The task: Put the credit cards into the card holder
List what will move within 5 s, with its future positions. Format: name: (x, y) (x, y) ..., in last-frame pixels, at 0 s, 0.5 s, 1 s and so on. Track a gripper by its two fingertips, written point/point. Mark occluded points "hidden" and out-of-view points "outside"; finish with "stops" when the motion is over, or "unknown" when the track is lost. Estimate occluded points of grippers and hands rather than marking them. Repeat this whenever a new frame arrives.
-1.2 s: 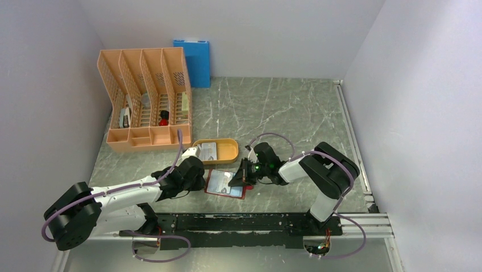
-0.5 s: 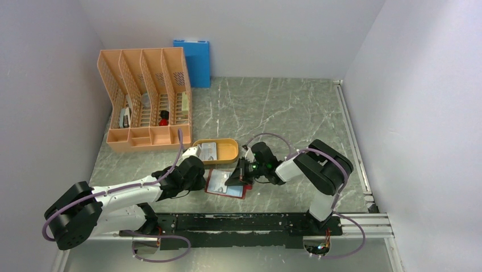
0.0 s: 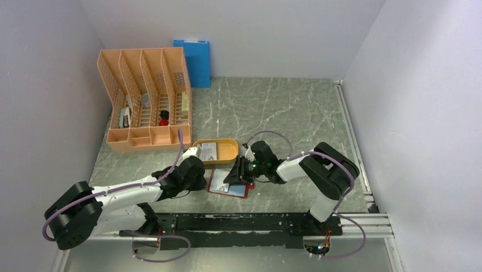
robot's left gripper: (205, 183)/(205, 183) (208, 184)/(208, 184) (209, 184)/(209, 184) (204, 185)/(204, 185) (197, 149)/(201, 147) (194, 149)/(201, 147) (192, 154)/(198, 152) stops
robot's right gripper: (224, 182)/(228, 184) (221, 181)/(227, 183) (219, 179)/(226, 181) (226, 171)/(236, 171) (216, 143)/(226, 143) (210, 150)/(221, 151) (209, 152)/(217, 153) (211, 153)/(215, 153) (213, 153)/(219, 154) (212, 153)/(218, 155) (207, 153)/(214, 154)

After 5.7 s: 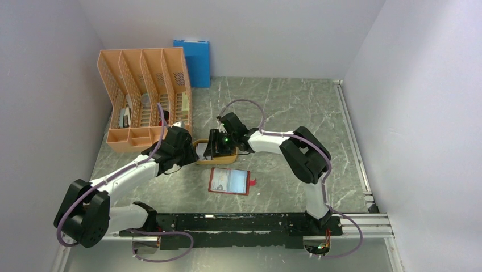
silver credit card: (204, 151) (204, 151) (204, 151) (205, 151) (206, 151) (208, 150) (212, 146) (218, 137) (227, 145) (238, 162) (248, 178)
robot's left gripper: (192, 159)/(197, 157) (190, 158)/(196, 156) (190, 160)/(195, 158) (190, 159)/(195, 157) (190, 159)/(195, 157) (190, 159)/(194, 157) (189, 150)/(193, 148) (178, 145)/(182, 143) (188, 155)/(199, 153) (212, 177)/(227, 182) (223, 174)/(238, 180)
robot's right gripper: (204, 155)/(213, 155) (206, 151)/(216, 152) (208, 152)/(212, 153) (209, 152)/(211, 152) (211, 152)/(212, 152) (213, 150)/(214, 150) (217, 144)/(217, 144) (224, 132)/(224, 132) (239, 148)/(239, 148) (255, 182)/(255, 182) (252, 181)/(252, 181)

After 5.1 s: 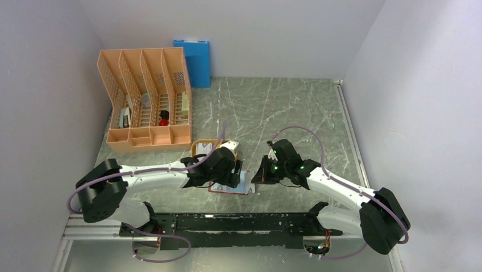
robot's left gripper: (225, 175)/(239, 181) (224, 174)/(238, 179) (222, 176)/(237, 182) (225, 179)/(238, 183) (235, 179)/(237, 180) stops

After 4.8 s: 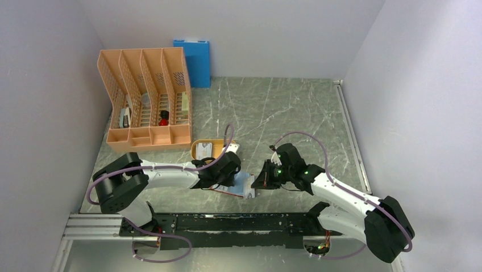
silver credit card: (250, 187) (249, 188) (249, 187) (248, 188) (246, 189) (243, 187) (236, 182) (227, 185) (225, 178) (232, 171) (236, 173)
robot's left gripper: (233, 180)/(233, 180) (233, 180)/(233, 180) (233, 180)/(233, 180) (233, 180)/(233, 180) (232, 179)/(232, 180) (228, 172)/(236, 174) (201, 179)/(207, 179) (210, 184)/(211, 184) (218, 191)/(218, 191) (215, 174)/(220, 175) (216, 175)/(220, 175)
robot's right gripper: (252, 186)/(252, 186) (251, 187)/(252, 187) (251, 186)/(251, 186) (251, 188)/(252, 189) (249, 189)/(249, 189) (245, 185)/(245, 185) (236, 181)/(237, 181) (229, 182)/(229, 182) (229, 176)/(229, 176) (236, 168)/(236, 168) (243, 172)/(243, 172)

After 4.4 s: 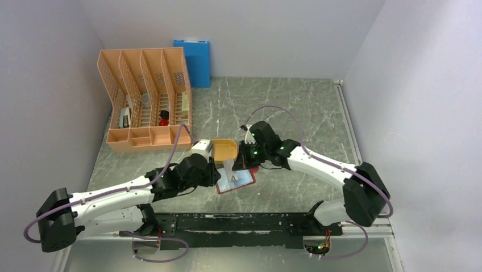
silver credit card: (231, 171) (236, 172) (240, 174) (245, 176) (240, 168) (242, 166) (240, 170) (240, 177) (241, 182) stops
robot's right gripper: (234, 169)/(234, 169) (242, 174)/(242, 174) (249, 179)/(249, 179) (251, 179)/(251, 179) (242, 167)/(242, 167) (246, 165)/(246, 165) (244, 169)/(244, 169) (242, 175)/(243, 175) stops

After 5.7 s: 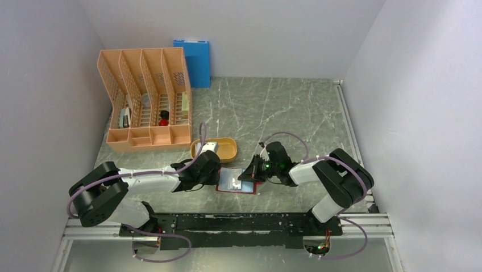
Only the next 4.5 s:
robot's left gripper: (217, 178)/(219, 178) (218, 178)/(220, 178) (218, 179)/(220, 179) (218, 179)/(220, 179) (212, 180)/(216, 180) (205, 176)/(213, 176) (213, 181)/(218, 181) (214, 180)/(219, 181) (201, 178)/(209, 178) (199, 174)/(214, 174)
robot's right gripper: (239, 178)/(239, 178) (233, 179)/(233, 179) (228, 178)/(234, 180) (226, 179)/(234, 181) (241, 168)/(252, 167) (260, 180)/(263, 179) (251, 174)/(251, 174) (231, 173)/(231, 173) (218, 178)/(227, 176) (236, 177)/(242, 176)

